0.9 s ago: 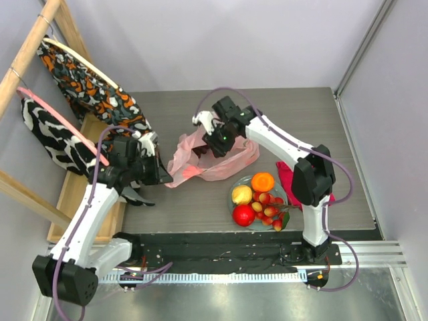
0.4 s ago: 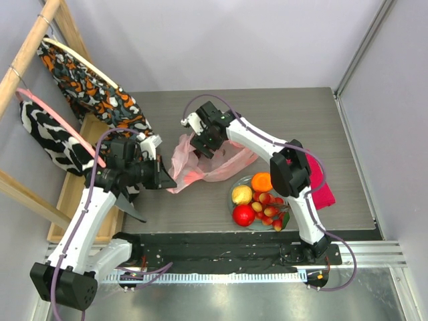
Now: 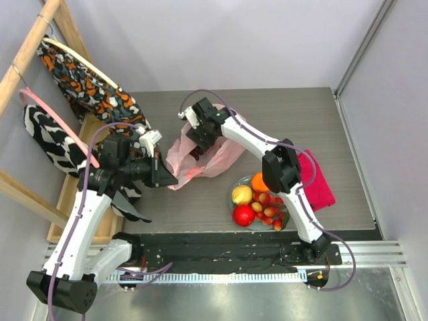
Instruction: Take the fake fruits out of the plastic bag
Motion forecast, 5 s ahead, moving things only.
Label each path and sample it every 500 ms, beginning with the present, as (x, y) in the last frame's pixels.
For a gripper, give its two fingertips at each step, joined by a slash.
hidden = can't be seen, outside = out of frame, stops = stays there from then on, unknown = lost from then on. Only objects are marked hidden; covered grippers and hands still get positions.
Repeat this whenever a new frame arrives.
pink plastic bag: (205, 148) (201, 151) (192, 157) (193, 152) (211, 151) (213, 146) (213, 141) stops
dark red grape bunch: (197, 149) (189, 153) (185, 154) (185, 153) (193, 150) (216, 132) (245, 145) (261, 178) (256, 187) (256, 191) (256, 192)
zebra-print cloth: (76, 160) (78, 166) (78, 168) (77, 165) (75, 155) (76, 151) (77, 147) stops
pink clothes hanger: (60, 126) (59, 124) (58, 125) (59, 124) (64, 116) (67, 111) (70, 106) stops
robot's left gripper: (177, 180)/(178, 180) (178, 177)/(178, 177) (177, 177)/(177, 177) (172, 173)/(172, 173) (169, 156)/(170, 156) (168, 148)/(168, 148) (171, 142)/(171, 142) stops
robot's right gripper: (203, 149)/(212, 137) (186, 154)/(200, 143) (174, 168)/(188, 161) (186, 158)/(186, 158) (191, 139)/(191, 139) (210, 122)/(210, 121) (258, 140)/(258, 139) (262, 170)/(262, 170) (261, 178)/(261, 178) (265, 181)/(266, 181) (267, 189)/(272, 174)

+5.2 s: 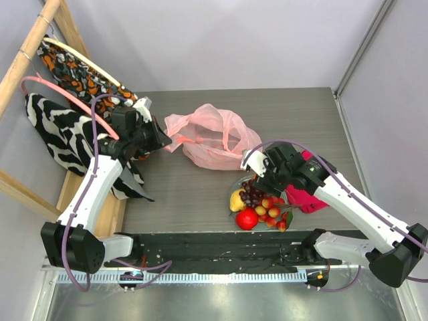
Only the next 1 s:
robot's left gripper: (170, 140)/(171, 140) (161, 142)/(181, 138) (147, 139)/(169, 137)
robot's right gripper: (267, 189)/(274, 172) (275, 162)/(293, 142) (288, 144)/(312, 136)

